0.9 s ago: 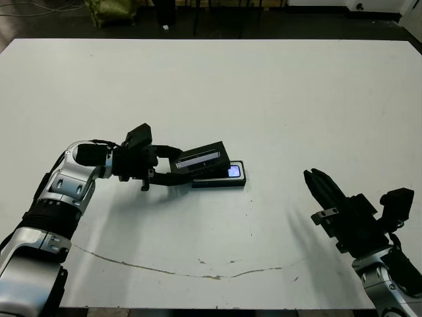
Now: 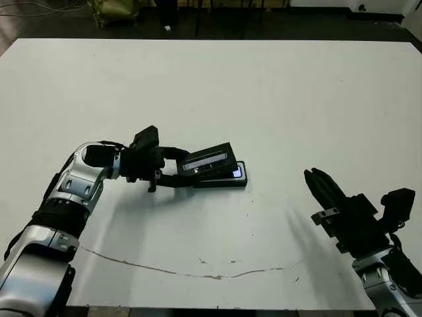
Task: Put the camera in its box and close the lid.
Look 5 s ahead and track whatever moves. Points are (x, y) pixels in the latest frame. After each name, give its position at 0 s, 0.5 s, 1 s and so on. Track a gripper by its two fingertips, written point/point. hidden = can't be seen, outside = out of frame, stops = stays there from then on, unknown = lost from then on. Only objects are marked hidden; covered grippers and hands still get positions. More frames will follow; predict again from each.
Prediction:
black box lid with window: (207, 161) (209, 160) (211, 159) (210, 161) (208, 162) (207, 164) (213, 166) (219, 167) (220, 169) stops
left gripper: (193, 155)/(200, 179) (194, 155)/(201, 178) (196, 153)/(202, 177) (194, 154)/(201, 179) (193, 156)/(200, 181) (192, 157)/(199, 184) (198, 158)/(204, 186) (203, 158)/(208, 188) stops

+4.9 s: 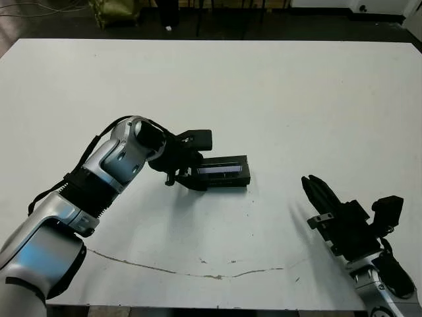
left gripper: (204, 160)/(207, 190) (206, 155)/(209, 192) (208, 150)/(212, 194) (213, 141)/(217, 186) (218, 131)/(224, 175) (220, 120)/(235, 166) (210, 125)/(227, 144) (222, 152)/(227, 156) (226, 157)/(230, 160) (207, 147)/(212, 150) (179, 129)/(184, 133)

